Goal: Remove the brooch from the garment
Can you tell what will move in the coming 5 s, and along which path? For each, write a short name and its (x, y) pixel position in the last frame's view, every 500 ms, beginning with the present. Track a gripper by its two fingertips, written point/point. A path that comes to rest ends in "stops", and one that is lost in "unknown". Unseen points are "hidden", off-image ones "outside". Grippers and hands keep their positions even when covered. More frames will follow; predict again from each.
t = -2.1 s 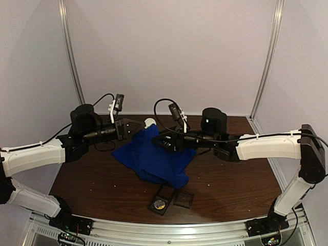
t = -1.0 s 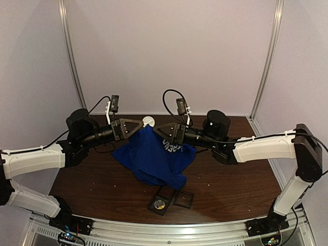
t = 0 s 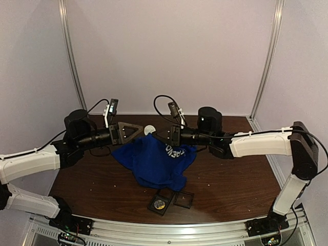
round white-backed brooch: (150, 131) (155, 138) (156, 146) (156, 147) (157, 149) (154, 144) (153, 142) (153, 142) (152, 143) (152, 144) (149, 145)
left gripper: (143, 128)/(142, 128) (143, 135)/(145, 132) (149, 148)/(150, 145) (153, 147)/(153, 147) (155, 149)/(155, 149) (152, 144)/(152, 144) (151, 142)/(151, 142) (151, 142)/(151, 142) (150, 143)/(150, 143) (149, 144)/(149, 144) (147, 144)/(147, 144)
right gripper: (152, 134)/(152, 134) (159, 140)/(159, 140) (160, 147)/(160, 147) (160, 148)/(160, 148) (161, 150)/(161, 150) (165, 147)/(167, 143) (159, 148)/(163, 143) (154, 147)/(158, 143) (152, 146)/(156, 144) (151, 147)/(154, 145) (149, 147)/(151, 145)

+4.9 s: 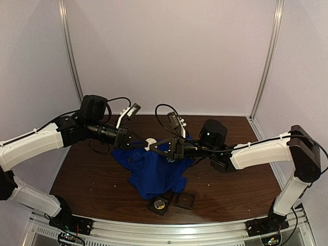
blue printed T-shirt: (155, 167) (155, 166) (155, 166) (155, 166) (155, 166) (155, 165) (155, 164) (156, 160) (165, 152) (183, 147) (196, 143)
round white-backed brooch: (150, 145) (147, 144) (146, 144) (146, 143) (147, 142) (147, 142) (146, 142) (146, 142) (145, 141) (142, 137) (141, 136)
left gripper: (148, 145)/(148, 145) (145, 144)/(145, 144) (144, 144)/(144, 144) (144, 143)/(144, 143) (145, 141)/(145, 141) (145, 142)/(145, 142) (144, 142)/(144, 142) (145, 141)/(145, 141) (143, 140)/(143, 140) (140, 137)/(140, 137) (139, 136)/(139, 136)
right gripper: (150, 147)/(152, 145) (146, 146)/(147, 145) (143, 146)/(145, 145) (146, 148)/(149, 145) (149, 151)/(155, 147) (151, 157)/(158, 152) (155, 151)/(157, 149) (160, 139)/(162, 138) (173, 127)/(174, 126) (184, 124)/(186, 123) (191, 122)/(195, 119)

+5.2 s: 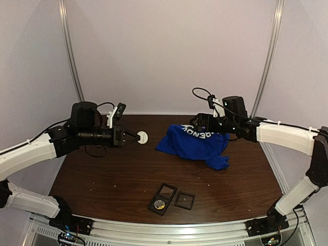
round white-backed brooch: (142, 137) (154, 136) (158, 139) (158, 139) (157, 139) (157, 138) (157, 138) (158, 139) (159, 142) (159, 144) (159, 145)
left gripper: (140, 138)/(140, 138) (152, 136)/(152, 136) (155, 139)/(155, 139) (155, 139)/(155, 139) (154, 139)/(154, 139) (154, 139)/(154, 139) (154, 138)/(154, 138) (155, 139)/(155, 139) (156, 142)/(156, 142) (156, 145)/(156, 145) (157, 145)/(157, 145)
right gripper: (190, 122)/(196, 118) (174, 147)/(180, 140) (159, 151)/(164, 144) (155, 148)/(159, 144) (154, 143)/(156, 147) (154, 142)/(156, 145) (154, 141)/(155, 143) (154, 142)/(156, 144) (156, 145)/(157, 146) (156, 147)/(158, 147) (157, 147)/(158, 147)

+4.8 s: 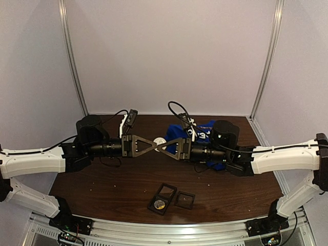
left gripper: (157, 145)/(157, 145) (156, 146)/(156, 146) (154, 143)/(154, 143) (153, 141)/(153, 141) (155, 143)/(155, 143) (156, 144)/(156, 144) (147, 149)/(144, 147) (136, 153)/(131, 149) (130, 157)/(122, 152) stops
right gripper: (157, 147)/(158, 147) (158, 147)/(159, 147) (163, 142)/(165, 142) (166, 140)/(168, 140) (164, 142)/(165, 142) (162, 144)/(162, 144) (165, 159)/(165, 159) (168, 176)/(168, 176) (169, 188)/(169, 188) (168, 191)/(168, 191) (167, 192)/(168, 193)

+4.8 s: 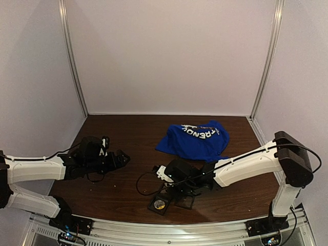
blue printed T-shirt: (197, 143) (197, 143) (197, 143) (197, 143) (197, 143) (197, 144) (197, 147) (197, 153) (197, 158) stops
pink flower brooch: hidden hidden hidden hidden hidden hidden (191, 154) (191, 159) (191, 163) stops
left gripper: (130, 159)/(122, 153) (130, 159)/(122, 153) (128, 156)/(120, 150) (126, 149)/(117, 143) (128, 148)/(117, 141) (128, 146)/(116, 139) (127, 146)/(115, 139) (138, 151)/(126, 143) (151, 155)/(138, 146) (157, 154)/(143, 144) (166, 155)/(154, 145)
right gripper: (168, 192)/(168, 192) (166, 192)/(170, 194) (161, 178)/(173, 186) (181, 145)/(183, 142) (187, 130)/(187, 126) (192, 132)/(192, 130) (200, 152)/(200, 150) (201, 160)/(203, 157) (198, 155)/(203, 150) (198, 161)/(201, 154) (196, 155)/(199, 149)

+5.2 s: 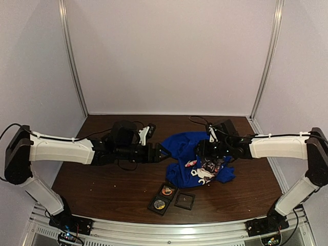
blue printed T-shirt: (197, 158) (197, 158) (194, 158) (191, 159) (192, 159) (192, 160) (192, 160) (192, 159) (192, 158) (191, 158) (187, 160)
pink flower brooch: (191, 163) (191, 163) (187, 165) (184, 167) (187, 168) (188, 169) (188, 169) (188, 164) (189, 153) (177, 146) (173, 146)
left gripper: (171, 155)/(160, 145) (166, 158)/(155, 148) (166, 158)/(155, 148) (178, 160)/(168, 150) (180, 160)/(172, 151) (170, 155)/(162, 146) (161, 158)/(152, 149) (156, 160)/(147, 151) (155, 157)/(145, 149) (162, 152)/(147, 142) (166, 151)/(153, 141)
right gripper: (195, 153)/(198, 147) (198, 159)/(199, 156) (194, 157)/(195, 155) (187, 152)/(189, 150) (197, 152)/(200, 151) (194, 150)/(201, 155) (183, 167)/(190, 174) (184, 166)/(189, 171) (187, 155)/(189, 156) (177, 148)/(178, 148) (172, 149)/(173, 149)

